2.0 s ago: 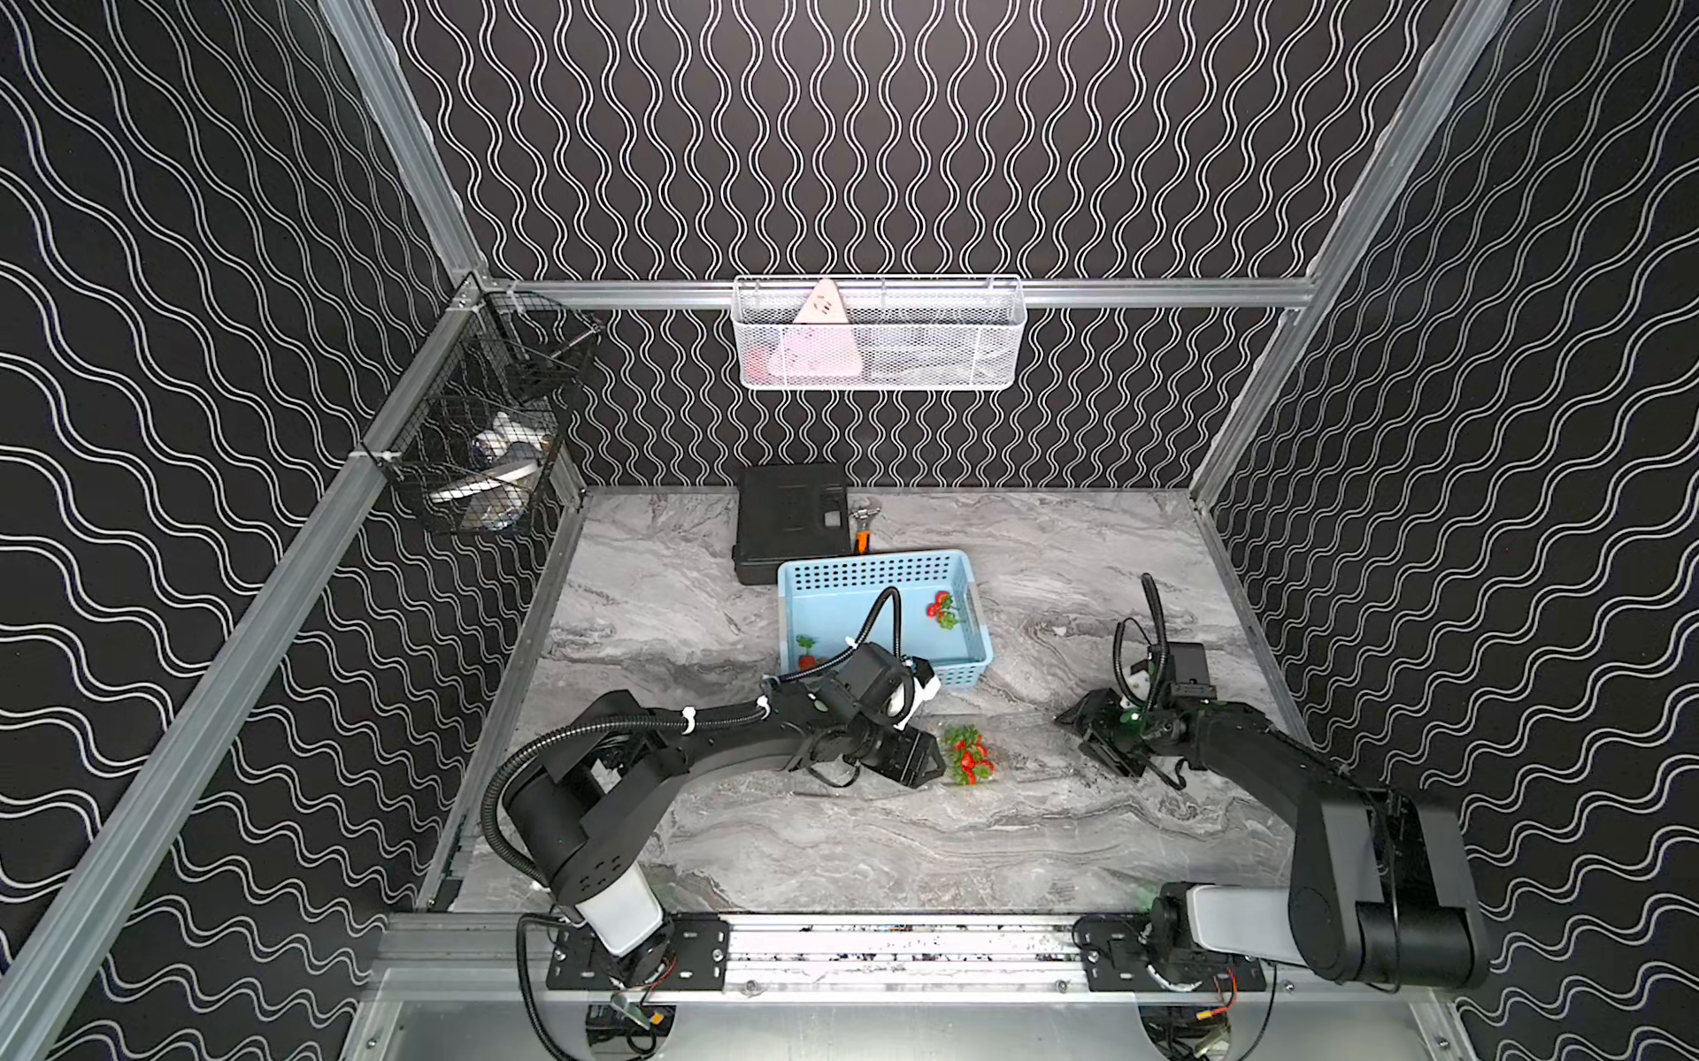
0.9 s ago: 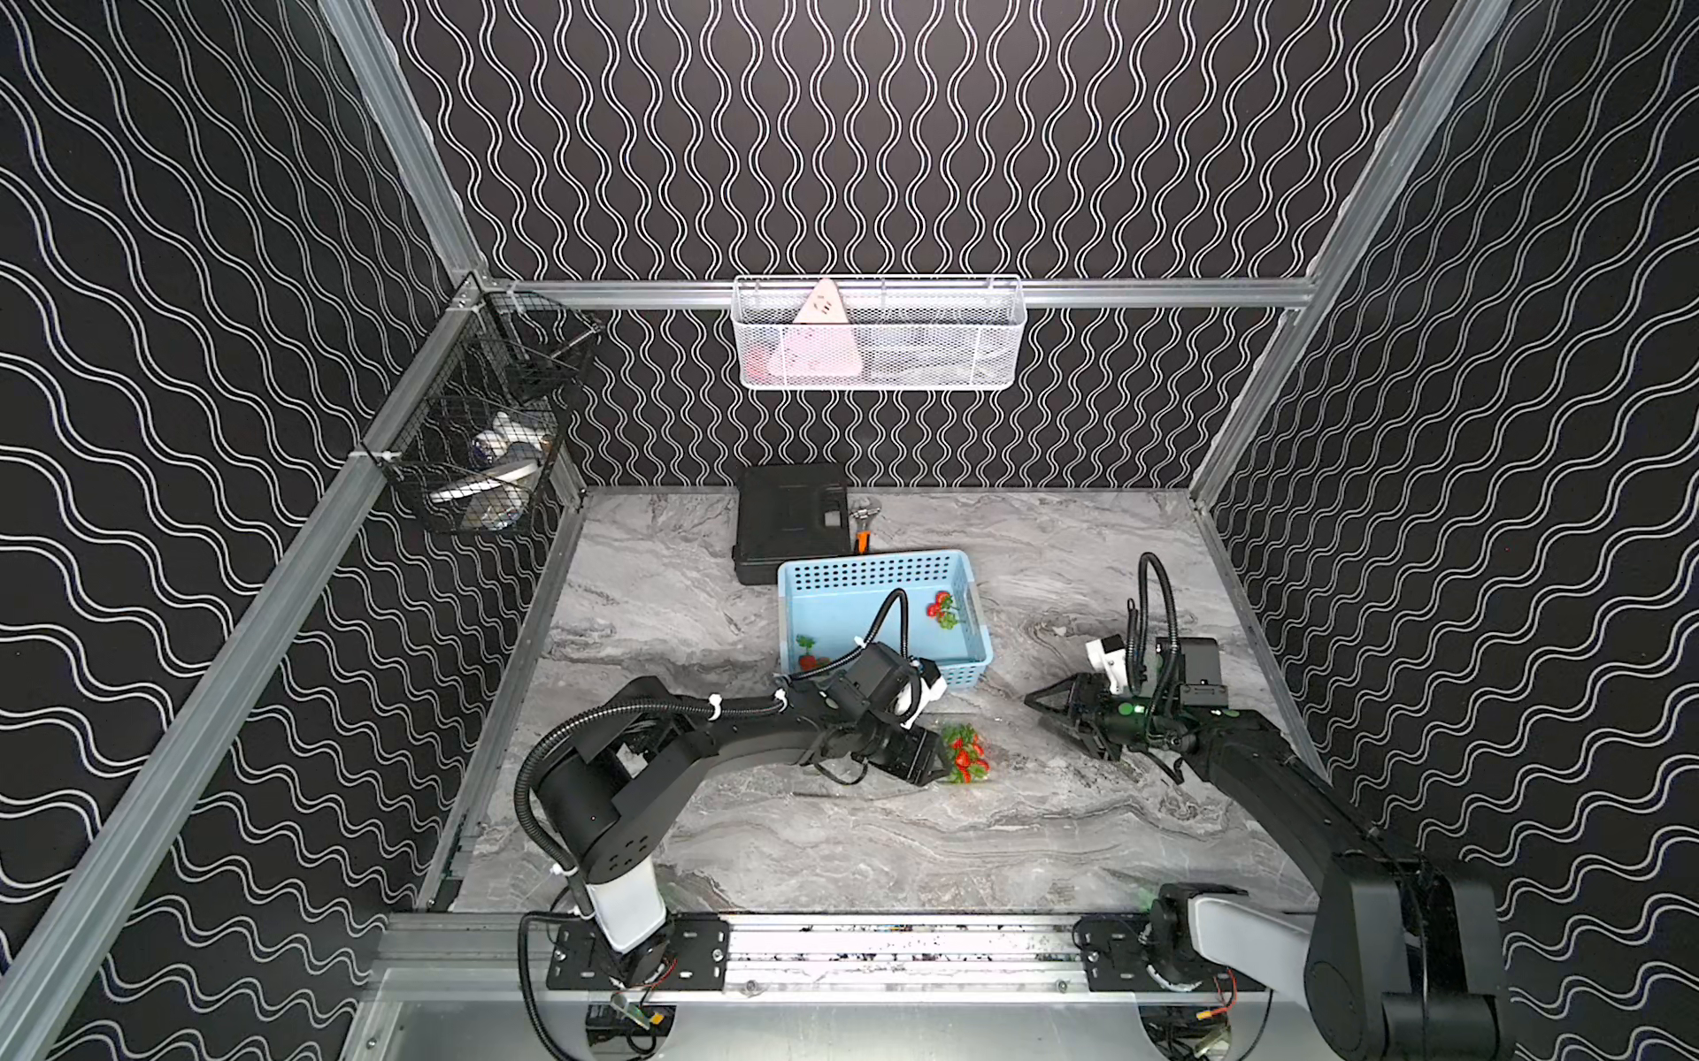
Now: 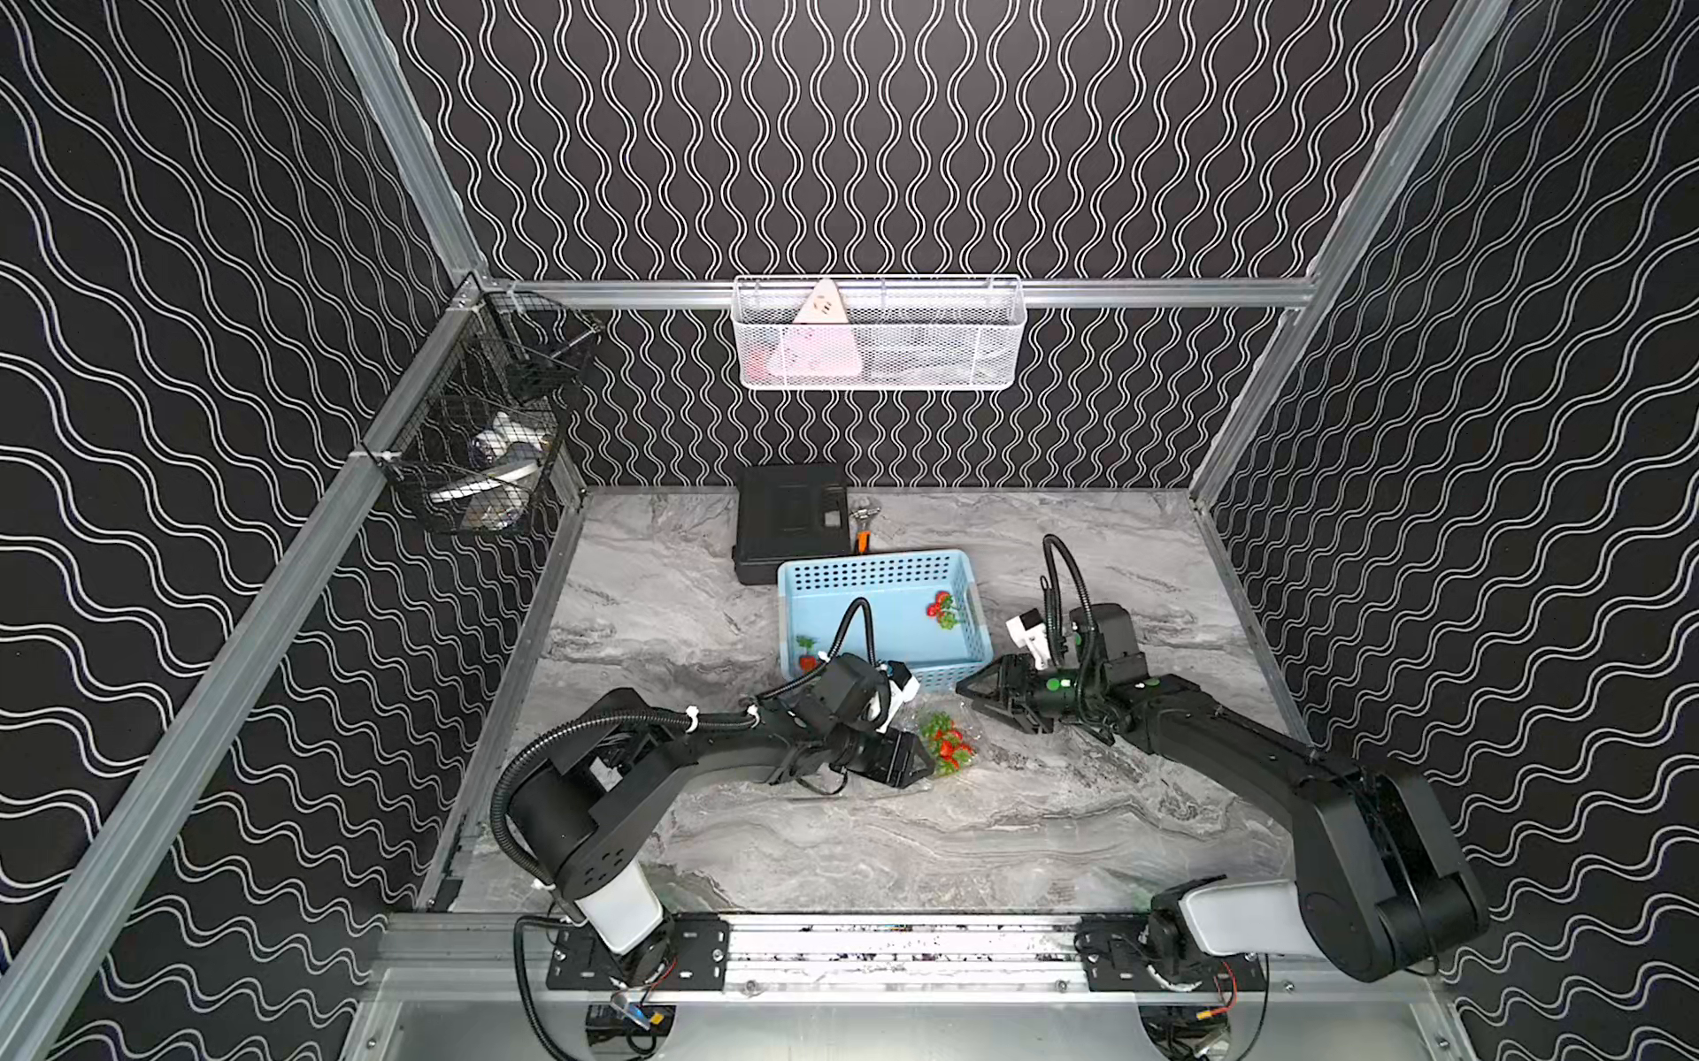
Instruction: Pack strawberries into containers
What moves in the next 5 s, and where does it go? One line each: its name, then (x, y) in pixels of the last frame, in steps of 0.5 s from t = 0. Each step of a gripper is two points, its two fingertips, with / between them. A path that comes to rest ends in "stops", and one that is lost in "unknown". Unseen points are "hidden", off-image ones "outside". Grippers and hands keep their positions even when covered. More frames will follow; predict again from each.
clear clamshell with strawberries: (945, 743) (937, 735) (932, 737) (921, 740) (898, 759) (881, 767) stops
robot's left gripper: (906, 761)/(932, 769) (902, 737)/(928, 744) (875, 741)/(901, 746) (867, 741)/(891, 743) (854, 748)/(877, 748) (842, 731)/(865, 731) (825, 713)/(848, 712) (827, 749)/(851, 748) (835, 773)/(861, 778) (832, 791)/(860, 800) (842, 790)/(869, 799)
robot's right gripper: (958, 688)/(973, 704) (943, 695)/(959, 710) (931, 698)/(947, 712) (918, 698)/(936, 709) (905, 718)/(925, 727) (903, 745)/(927, 750) (889, 748)/(916, 747) (888, 758)/(918, 753) stops

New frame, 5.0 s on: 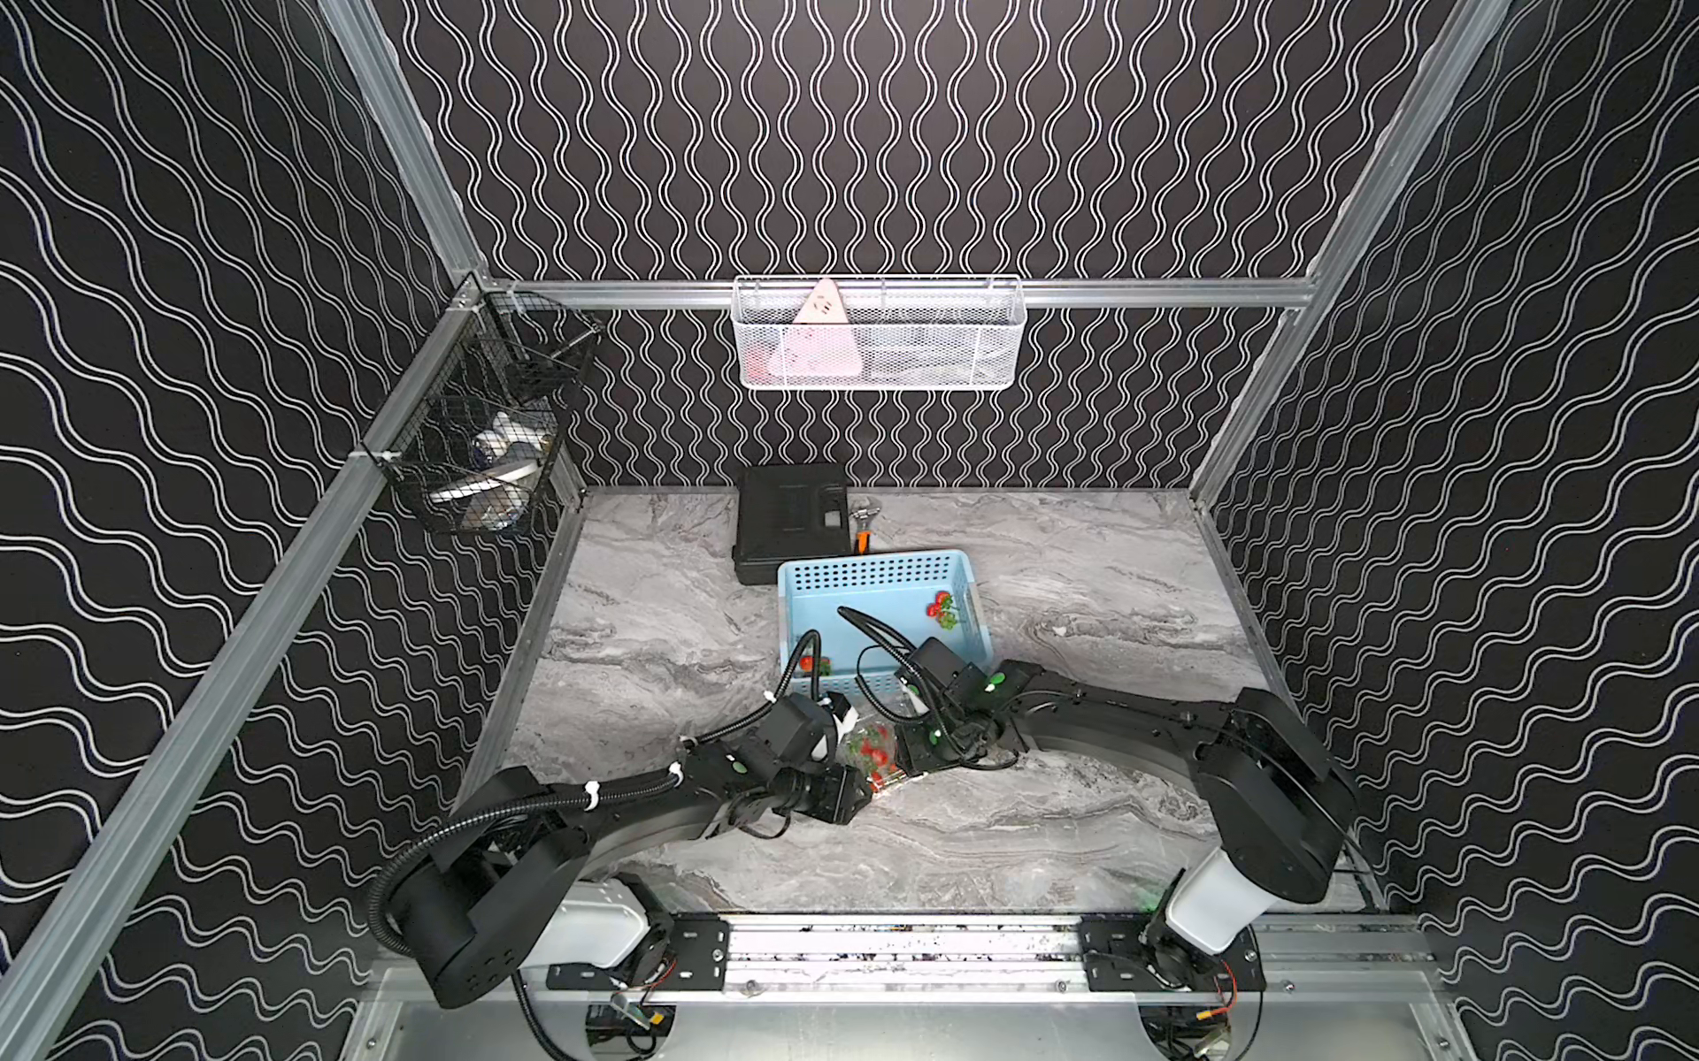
clear clamshell with strawberries: (873, 761) (871, 753) (880, 753) (881, 752) (896, 741) (962, 745) (1011, 733) (1044, 737) stops
robot's left gripper: (842, 790)/(869, 799) (837, 768)/(865, 776) (835, 750)/(862, 755) (841, 751)/(868, 755) (853, 737)/(880, 743) (926, 741)/(953, 750) (981, 719)/(1008, 730) (1006, 728)/(1033, 739) (1020, 720)/(1051, 737) (987, 709)/(1018, 723) (791, 582)/(820, 572)
robot's right gripper: (898, 762)/(929, 755) (893, 758)/(925, 752) (901, 731)/(932, 731) (888, 738)/(914, 738) (897, 723)/(921, 724) (965, 731)/(991, 738) (1016, 720)/(1041, 734) (1048, 717)/(1074, 735) (1068, 697)/(1099, 718) (1074, 689)/(1109, 710) (964, 572)/(997, 574)

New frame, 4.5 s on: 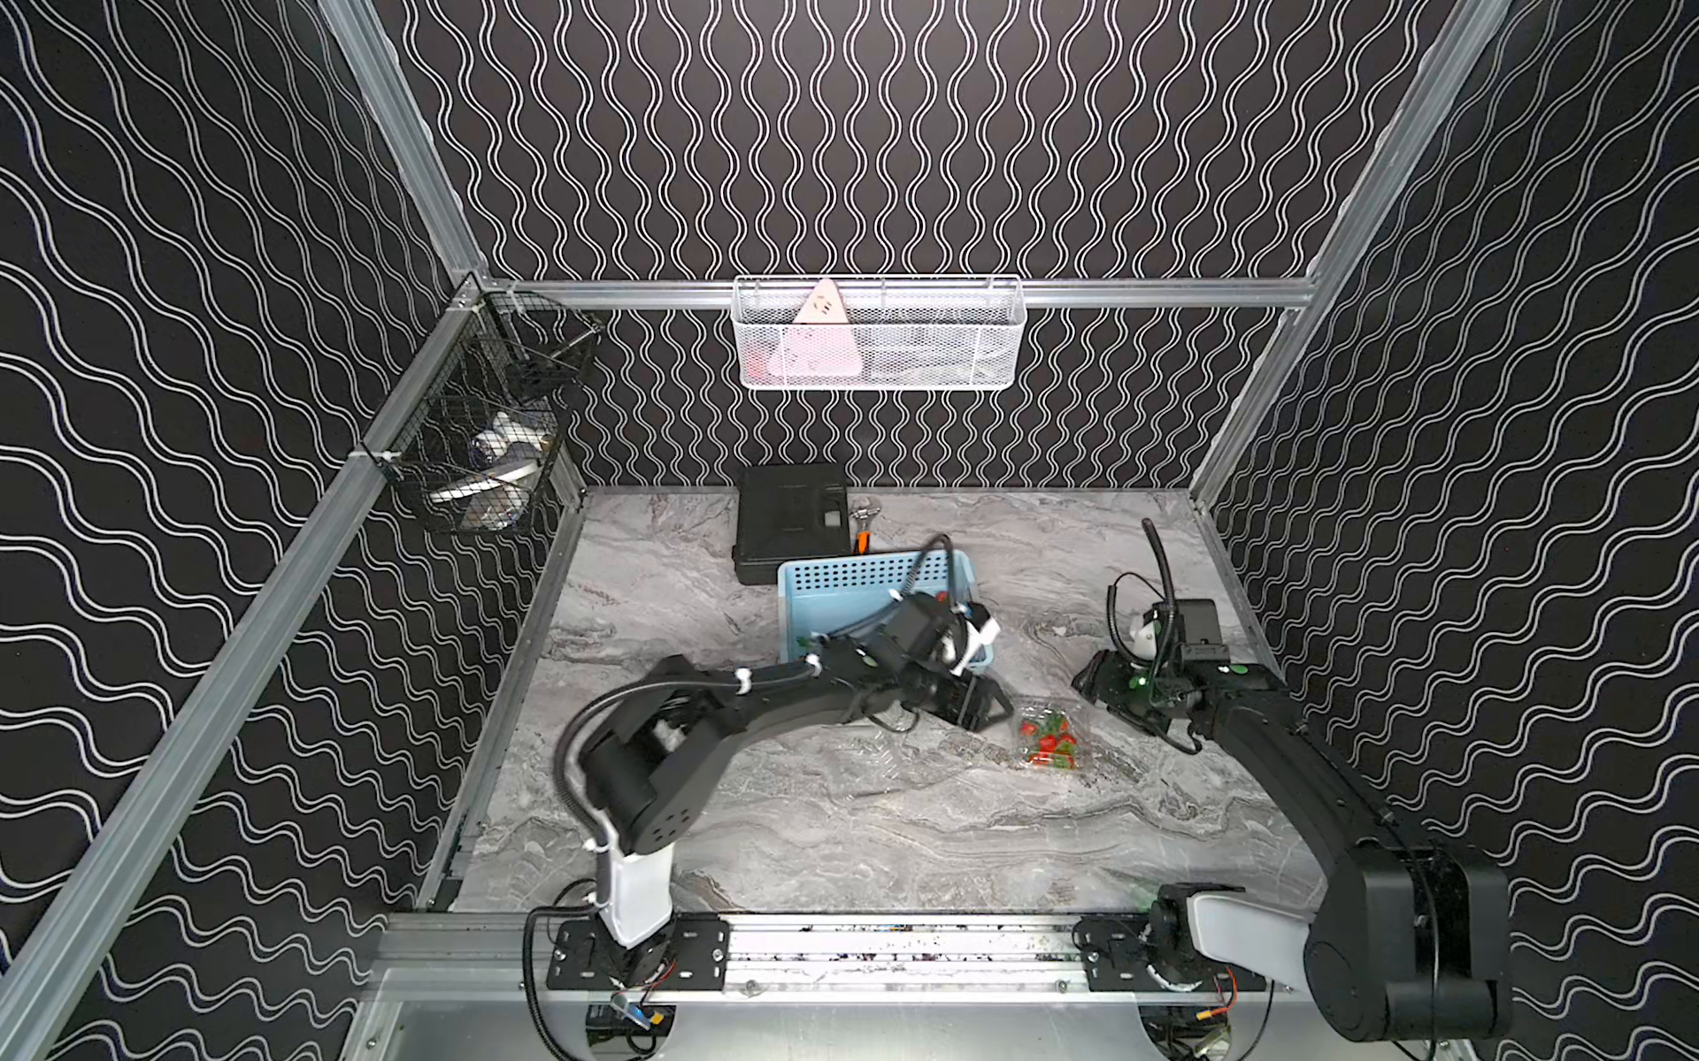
robot's left gripper: (979, 698)/(1010, 712) (788, 578)/(816, 567) (770, 591)/(794, 580) stops
robot's right gripper: (1075, 683)/(1110, 703) (954, 567)/(987, 568) (916, 586)/(946, 575) (919, 613)/(944, 598) (929, 624)/(952, 609) (933, 625)/(943, 619) (923, 598)/(931, 595) (908, 620)/(934, 608) (910, 620)/(924, 613) (919, 595)/(928, 591) (932, 621)/(958, 606)

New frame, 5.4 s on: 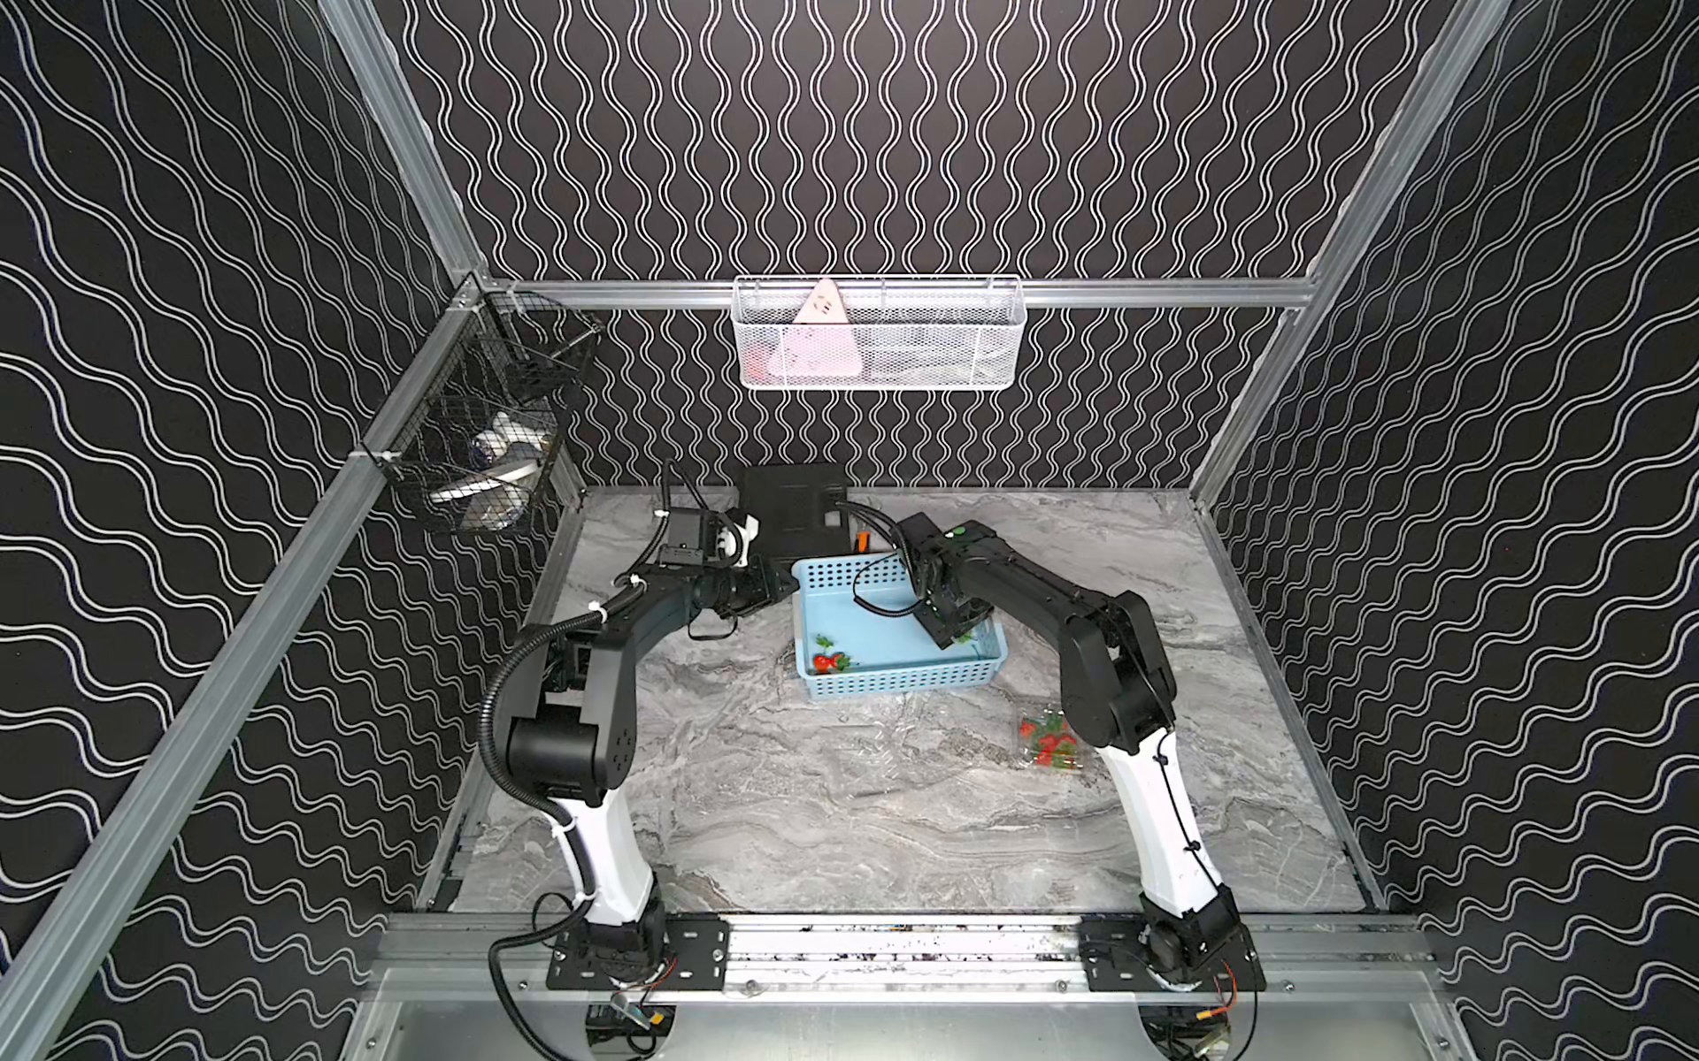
strawberry: (966, 634) hidden (855, 610) (860, 620) (860, 629) (857, 631) (857, 631) (862, 664) (871, 718) (879, 772) (873, 756)
robot's right gripper: (947, 638)/(972, 619) (954, 643)/(973, 634) (949, 633)/(958, 630) (894, 609)/(922, 601) (858, 611)/(884, 603) (850, 607)/(874, 600) (846, 613)/(858, 609) (856, 591)/(857, 590) (873, 665)/(873, 665) (845, 744)/(865, 735) (855, 630)/(880, 622)

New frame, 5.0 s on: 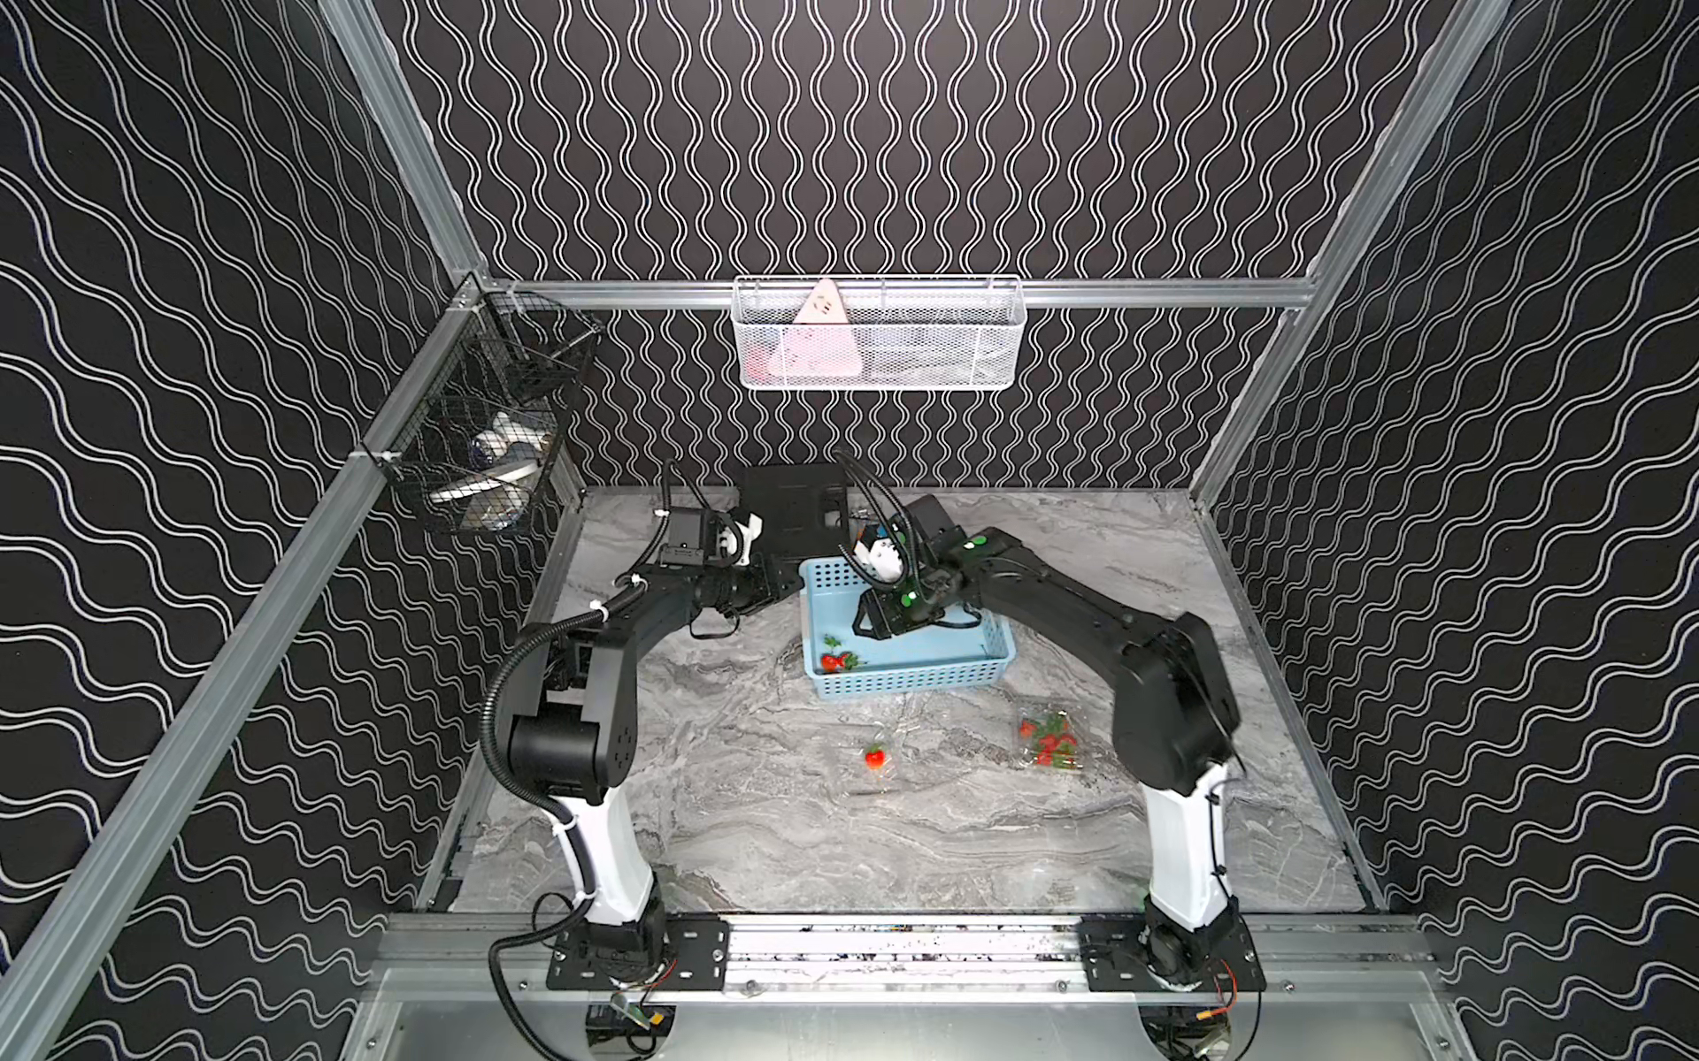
strawberry: (847, 660) hidden hidden hidden hidden hidden hidden hidden hidden (903, 759) (947, 742)
robot's right gripper: (855, 630)/(880, 622) (850, 654)/(877, 641) (841, 662)/(863, 647) (855, 656)/(863, 650) (865, 626)/(875, 619) (851, 647)/(876, 628) (850, 654)/(872, 636) (857, 645)/(868, 636) (862, 620)/(874, 610) (855, 761)/(870, 750) (894, 702)/(919, 689)

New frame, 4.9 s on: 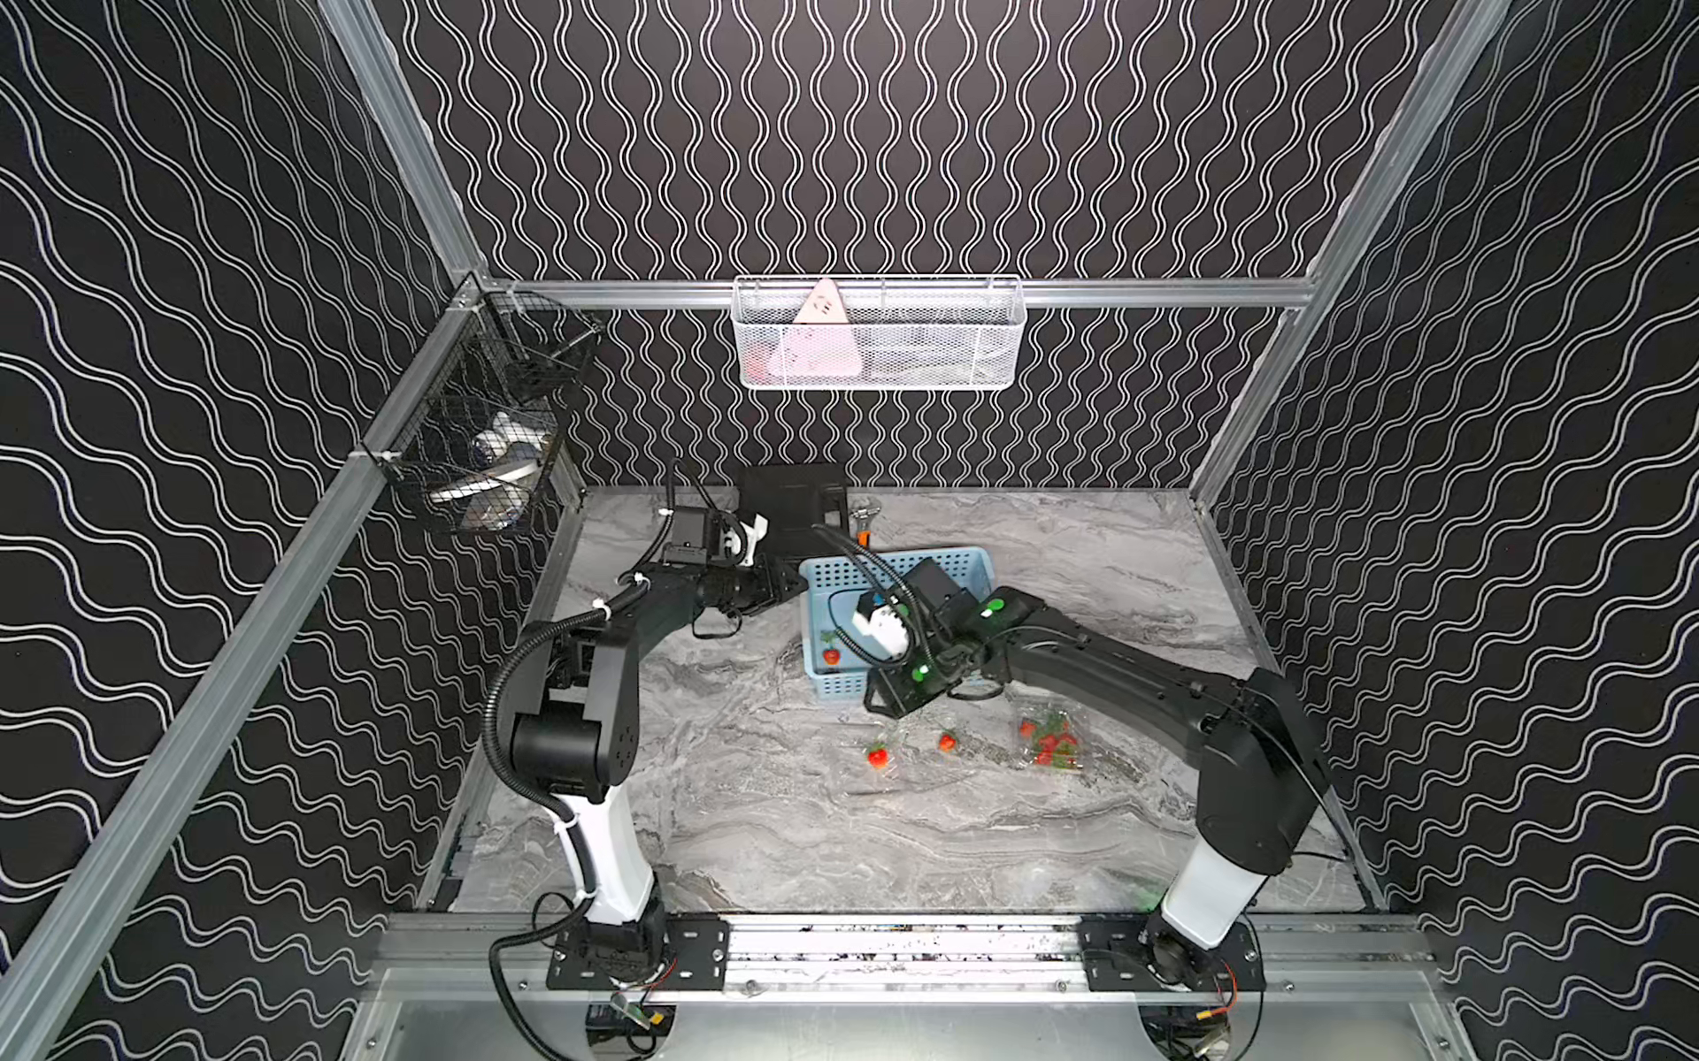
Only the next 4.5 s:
light blue basket: (905, 623) (905, 623) (905, 623) (904, 634) (903, 643) (903, 645) (903, 645) (903, 645) (900, 649) (900, 659)
strawberry: (831, 655) (831, 655) (831, 655) (828, 669) (827, 681) (828, 682) (828, 682) (828, 682) (826, 693) (828, 709)
robot's right gripper: (868, 707)/(892, 693) (933, 731)/(963, 717) (936, 751)/(965, 736) (927, 760)/(952, 746) (938, 759)/(955, 748) (942, 763)/(968, 747) (952, 765)/(979, 749) (951, 772)/(977, 752) (936, 771)/(960, 750) (941, 781)/(960, 765)

